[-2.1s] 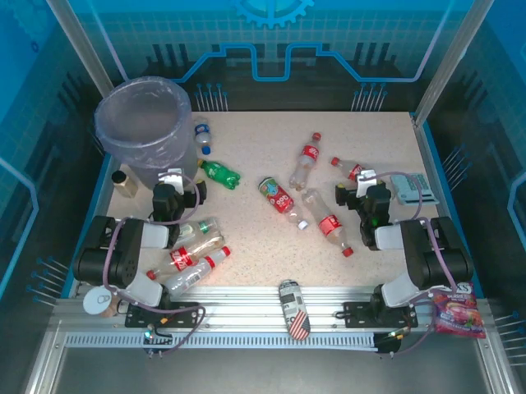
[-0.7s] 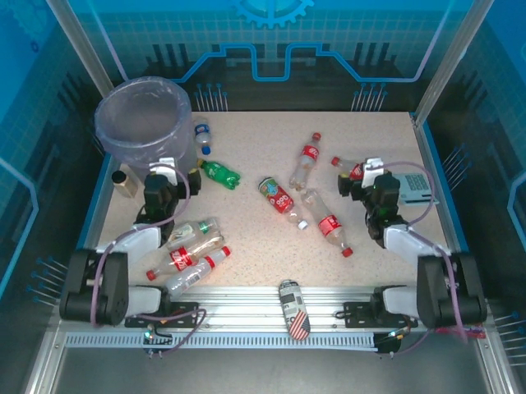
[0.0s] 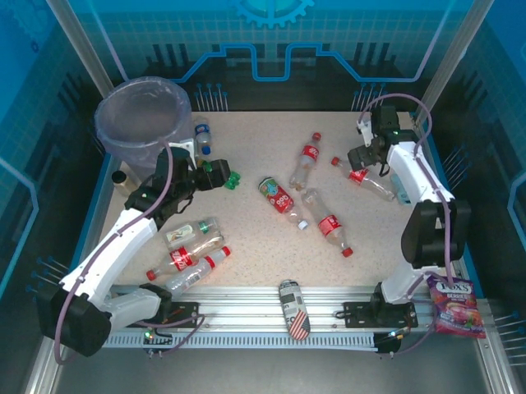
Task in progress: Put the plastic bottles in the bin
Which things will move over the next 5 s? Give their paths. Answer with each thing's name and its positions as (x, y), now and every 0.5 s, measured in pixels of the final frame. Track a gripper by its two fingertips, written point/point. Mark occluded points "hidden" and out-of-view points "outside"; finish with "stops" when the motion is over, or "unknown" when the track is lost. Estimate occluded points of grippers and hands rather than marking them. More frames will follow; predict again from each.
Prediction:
clear cola bottle with red cap: (365, 179) (365, 179) (364, 181) (360, 175) (344, 164) (307, 169) (290, 169) (281, 149) (246, 95) (200, 106) (154, 117)
robot's left gripper: (196, 172)/(224, 166) (218, 168)/(241, 160) (223, 167)/(243, 157) (230, 165)/(248, 152) (259, 160)/(270, 145) (282, 163)/(292, 149) (288, 164)/(294, 155) (283, 143)/(289, 136) (227, 62)/(234, 56) (100, 53)/(111, 41) (142, 108)/(155, 100)
robot's right gripper: (358, 162)/(386, 152) (358, 183)/(378, 168) (357, 195)/(375, 181) (360, 196)/(370, 189) (323, 181)/(334, 175) (290, 195)/(298, 191) (282, 193)/(290, 190) (289, 186)/(304, 176) (308, 195)/(331, 192) (311, 195)/(334, 192) (315, 196)/(340, 194)

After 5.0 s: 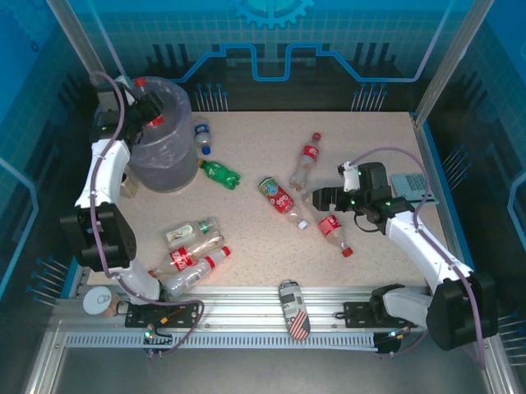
clear cola bottle with red cap: (154, 117) (158, 130) (160, 141) stops
clear cola bottle with red cap: (326, 221) (326, 221) (326, 221) (328, 220) (333, 218) (325, 207) (304, 194) (293, 196) (291, 176) (257, 112) (159, 77)
robot's left gripper: (143, 109)/(155, 101) (148, 117)/(162, 109) (143, 119)/(167, 107) (119, 93)/(149, 80) (218, 158)/(242, 151) (259, 178)/(276, 165) (281, 186)/(298, 175) (288, 180)/(297, 174) (283, 167)/(291, 160) (244, 93)/(251, 88) (130, 49)/(138, 42)
robot's right gripper: (315, 196)/(340, 194) (325, 197)/(351, 196) (337, 205)/(365, 205) (325, 221)/(351, 218) (325, 232)/(346, 230) (323, 212)/(337, 210) (292, 210)/(302, 208) (288, 213)/(296, 211) (297, 206)/(313, 200) (320, 198)/(342, 199) (322, 200)/(344, 201)

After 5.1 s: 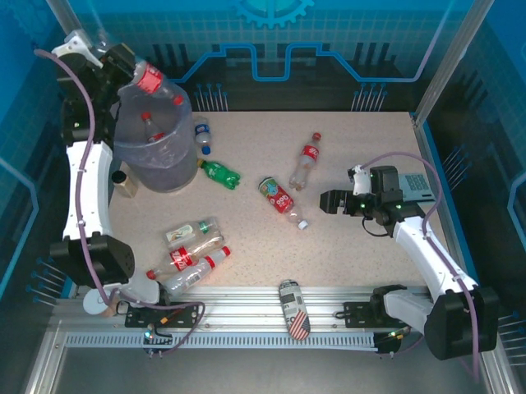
clear cola bottle with red cap: (139, 70) (141, 99) (155, 122) (159, 133) (164, 135) stops
red and green labelled bottle with white cap: (282, 202) (282, 202) (282, 202) (282, 202) (282, 202) (282, 202) (282, 202) (282, 202) (282, 201) (282, 189) (273, 187)
robot's left gripper: (116, 57)/(125, 49) (120, 85)/(131, 79) (147, 106)/(158, 103) (153, 119)/(173, 115) (147, 114)/(175, 109) (142, 93)/(174, 87) (214, 154)/(238, 148) (233, 175)/(255, 166) (236, 177)/(257, 166) (248, 177)/(265, 163) (256, 173)/(269, 159)
robot's right gripper: (322, 200)/(345, 201) (326, 198)/(350, 199) (325, 199)/(350, 199) (326, 199)/(351, 200) (326, 201)/(351, 201) (306, 213)/(330, 202) (288, 214)/(311, 203) (284, 220)/(304, 210) (287, 217)/(299, 211) (284, 207)/(296, 202) (271, 205)/(282, 201)

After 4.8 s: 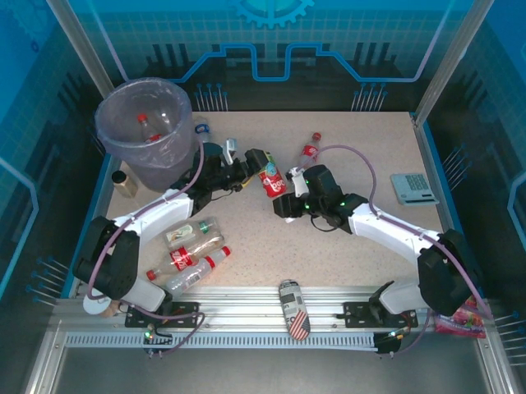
red and green labelled bottle with white cap: (275, 186) (270, 188) (270, 188) (251, 123) (128, 57) (131, 90) (153, 125) (155, 129) (158, 134) stops
robot's left gripper: (254, 175)/(269, 160) (259, 171)/(267, 162) (260, 171)/(268, 163) (239, 101)/(248, 95) (99, 40)/(110, 29) (111, 67)/(126, 61) (140, 107)/(154, 103) (147, 118)/(160, 114) (142, 120)/(168, 112) (129, 99)/(160, 92) (195, 138)/(223, 136)
robot's right gripper: (275, 204)/(286, 201) (270, 206)/(281, 203) (267, 208)/(289, 199) (304, 194)/(329, 192) (308, 199)/(332, 197) (313, 201)/(338, 200) (315, 203)/(341, 202) (316, 205)/(341, 204) (318, 203)/(344, 203) (314, 181)/(339, 184) (293, 172)/(318, 175)

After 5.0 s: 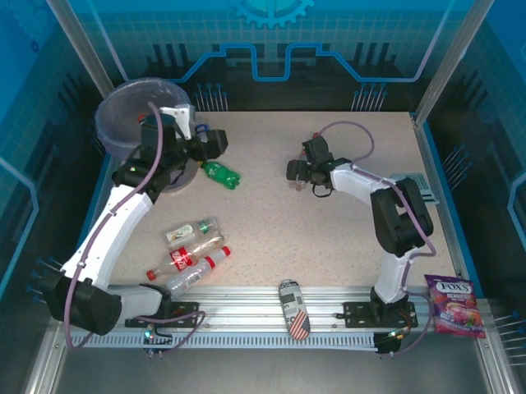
clear cola bottle with red cap: (306, 162) (306, 161) (306, 165) (293, 172) (279, 180) (277, 180) (276, 177) (257, 98) (206, 101) (155, 105) (130, 116)
robot's left gripper: (194, 137)/(223, 135) (226, 178)/(249, 172) (236, 174)/(254, 162) (251, 173)/(264, 158) (269, 176)/(279, 161) (274, 173)/(280, 163) (273, 171)/(280, 161) (252, 84)/(261, 77) (123, 53)/(131, 41) (86, 80)/(99, 69) (118, 109)/(134, 101)
robot's right gripper: (293, 172)/(318, 175) (296, 179)/(316, 180) (299, 183)/(314, 183) (294, 200)/(308, 196) (280, 208)/(293, 203) (277, 208)/(289, 203) (282, 201)/(303, 194) (306, 195)/(328, 192) (306, 198)/(328, 196) stops

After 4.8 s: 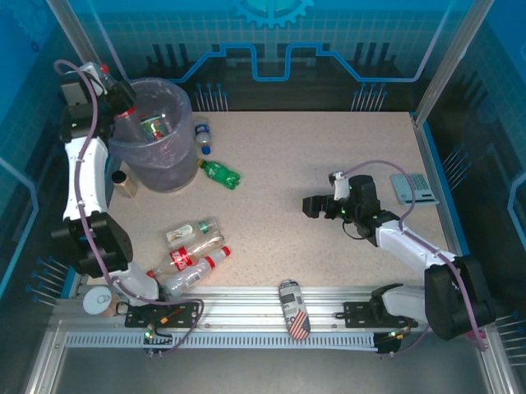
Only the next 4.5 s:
clear cola bottle with red cap: (125, 108) (137, 129) (141, 135) stops
robot's left gripper: (112, 98)/(127, 90) (125, 122)/(140, 115) (128, 125)/(143, 118) (126, 129)/(152, 117) (112, 112)/(141, 100) (146, 112)/(181, 108) (211, 166)/(240, 158) (224, 183)/(245, 166) (216, 179)/(235, 161) (217, 181)/(230, 168)
robot's right gripper: (304, 202)/(326, 199) (304, 201)/(325, 199) (303, 202)/(325, 200) (304, 203)/(325, 200) (297, 202)/(319, 193) (292, 201)/(315, 191) (300, 197)/(324, 191) (306, 204)/(330, 199) (311, 205)/(335, 200) (313, 207)/(338, 202)

